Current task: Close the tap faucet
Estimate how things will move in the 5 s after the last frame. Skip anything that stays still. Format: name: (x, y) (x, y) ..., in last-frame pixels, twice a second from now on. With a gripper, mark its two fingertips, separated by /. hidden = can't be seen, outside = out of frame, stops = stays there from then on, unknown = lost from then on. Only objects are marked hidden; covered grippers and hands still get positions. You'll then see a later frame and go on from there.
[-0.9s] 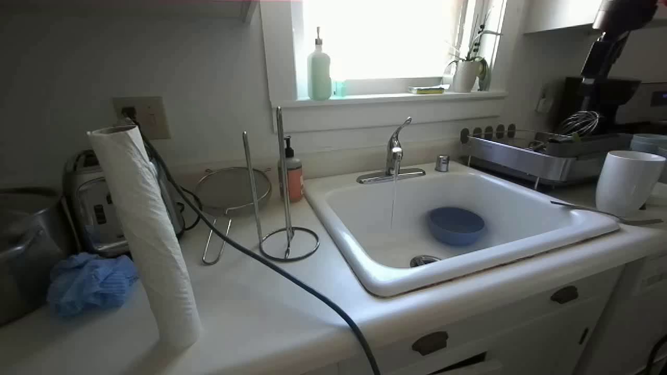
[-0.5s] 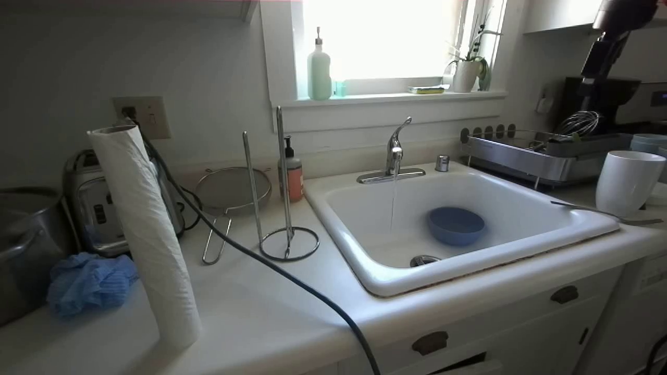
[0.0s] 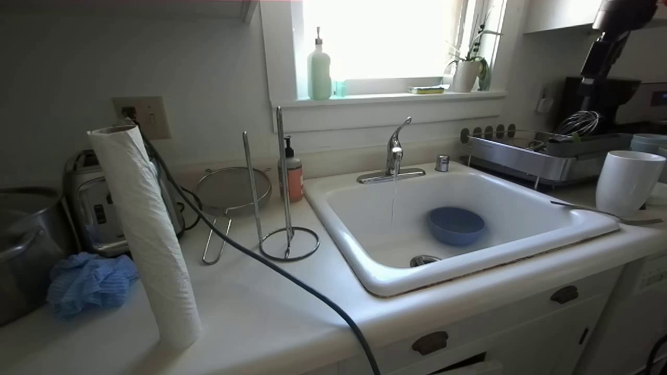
gripper: (599, 82)/(585, 95) (542, 85)/(526, 91) (477, 83)/(464, 87) (438, 92)/(426, 97) (415, 103)/(409, 106) (406, 112)/(406, 112) (407, 118)/(407, 118) (410, 126)/(410, 126) (410, 124)/(410, 124) (433, 107)/(430, 108) (506, 86)/(496, 84)

